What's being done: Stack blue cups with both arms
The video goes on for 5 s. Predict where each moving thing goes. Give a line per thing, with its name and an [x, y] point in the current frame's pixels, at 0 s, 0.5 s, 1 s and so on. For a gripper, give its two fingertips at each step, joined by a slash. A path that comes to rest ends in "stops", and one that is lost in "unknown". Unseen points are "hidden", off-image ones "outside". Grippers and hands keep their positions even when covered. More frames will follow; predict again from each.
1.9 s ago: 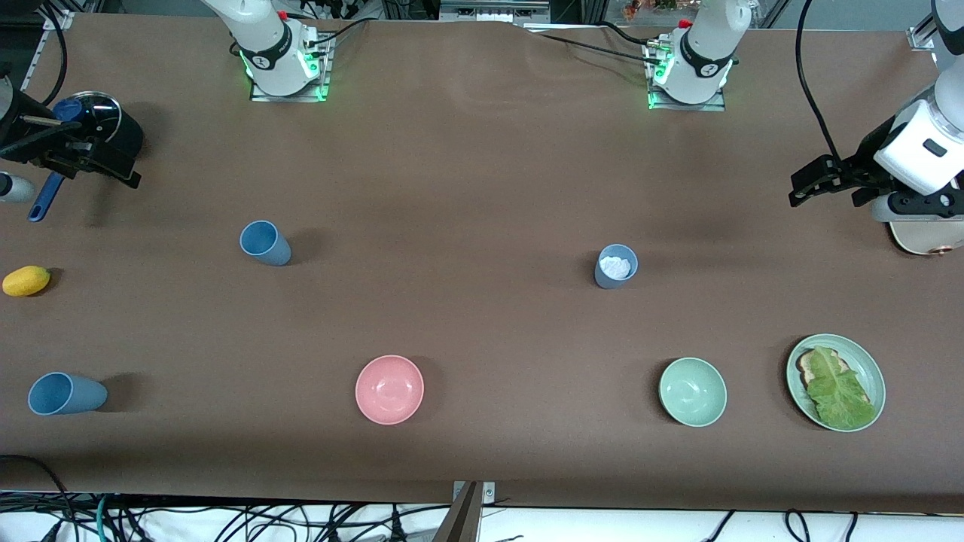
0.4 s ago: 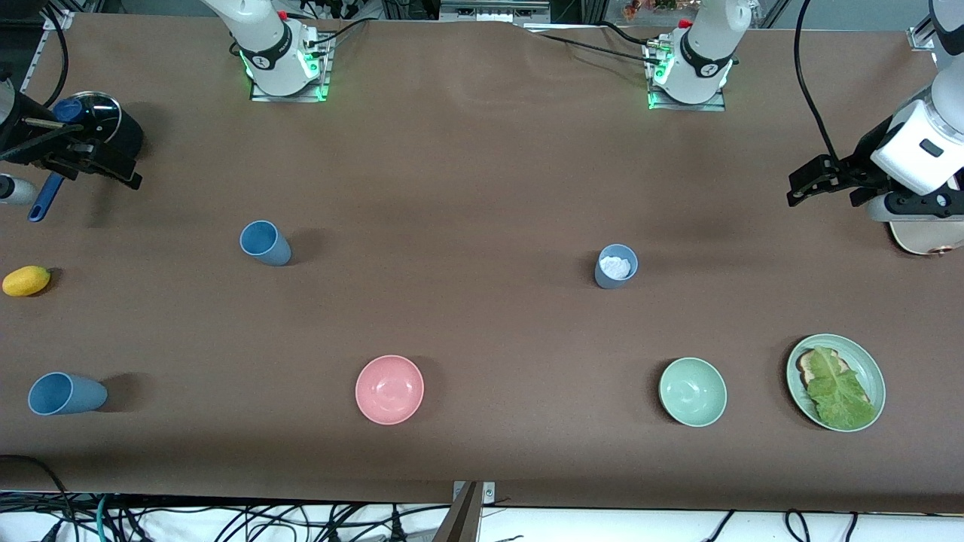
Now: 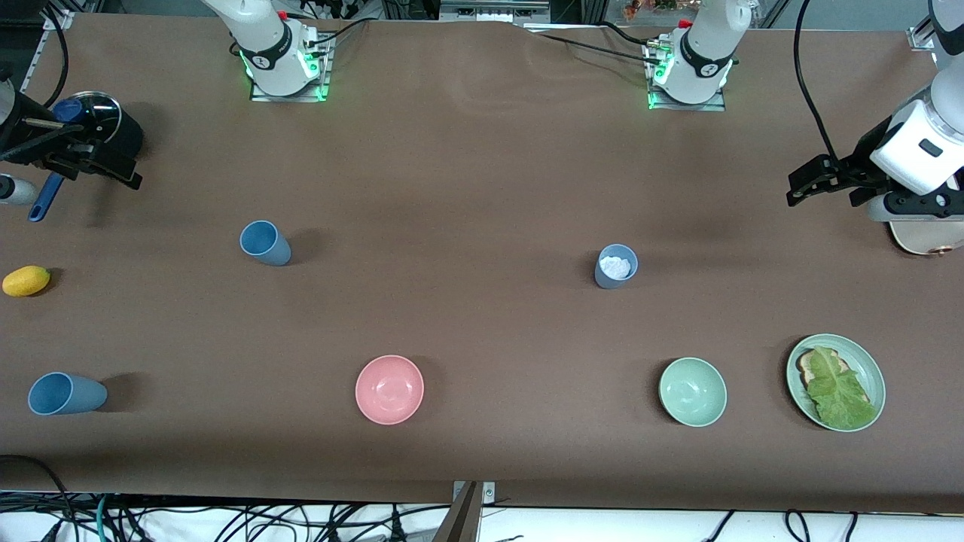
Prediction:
blue cup with white inside: [616, 267] [616, 267] [616, 267] [616, 267] [616, 267] [616, 267] [616, 267] [616, 267] [600, 265] [547, 249] [521, 242]
robot's left gripper: [791, 200]/[848, 200] [788, 199]/[846, 200] [784, 208]/[841, 209] [733, 207]/[788, 213] [642, 250]/[690, 261] [608, 262]/[649, 278] [612, 265]/[650, 282] [623, 270]/[634, 275] [624, 278]/[625, 278] [559, 245]/[559, 245] [525, 240]/[529, 241]
robot's right gripper: [79, 175]/[137, 184] [79, 175]/[137, 184] [79, 175]/[137, 184] [98, 186]/[154, 192] [151, 226]/[199, 231] [190, 243]/[233, 244] [203, 243]/[244, 241] [206, 242]/[247, 238] [213, 242]/[253, 237] [230, 242]/[249, 240] [242, 245]/[244, 245]

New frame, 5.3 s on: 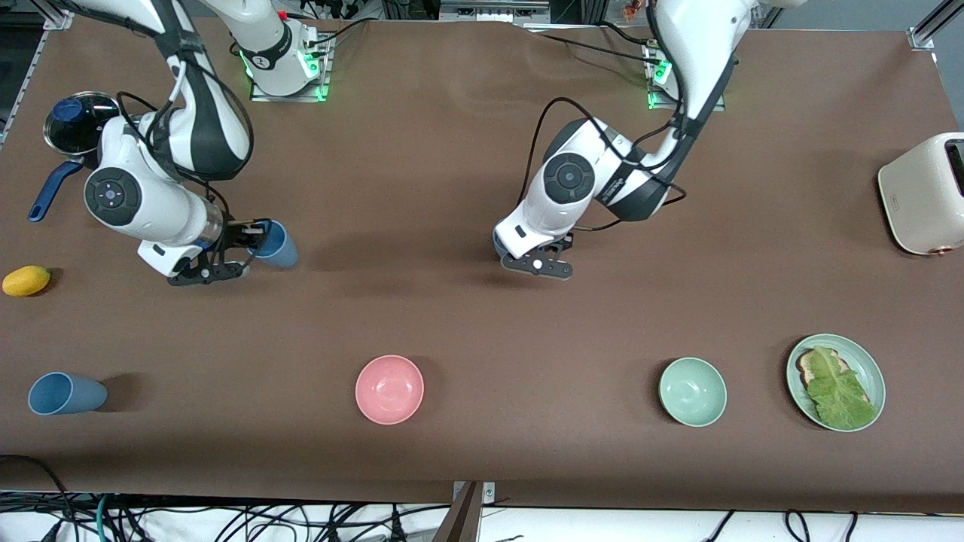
empty blue cup: [273, 244] [363, 238] [454, 232] [497, 227] [508, 227] stops
robot's left gripper: [519, 244]/[538, 248] [587, 229]/[638, 233] [728, 246]/[784, 247] [803, 236]/[864, 235] [784, 203]/[844, 204] stops
robot's right gripper: [248, 245]/[251, 245] [333, 238]/[336, 238] [432, 224]/[435, 225] [478, 219]/[481, 220] [488, 216]/[491, 217] [491, 218]/[493, 219] [483, 219]/[501, 225] [421, 229]/[465, 241] [311, 243]/[361, 249] [241, 248]/[293, 254] [169, 219]/[223, 226]

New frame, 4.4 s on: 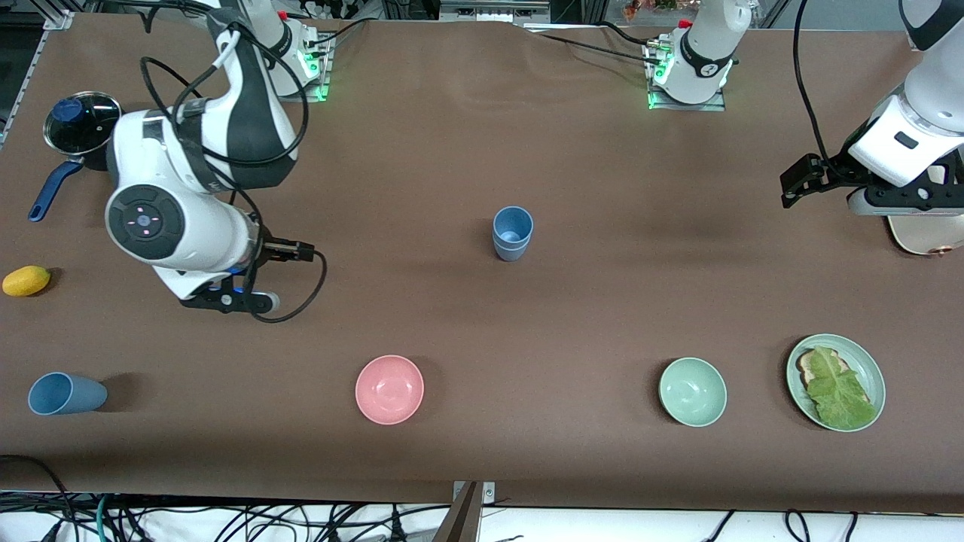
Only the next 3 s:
robot's right gripper: [247, 249]/[299, 254] [176, 225]/[228, 232] [107, 148]/[164, 160] [73, 151]/[128, 162] [83, 161]/[138, 171] stops

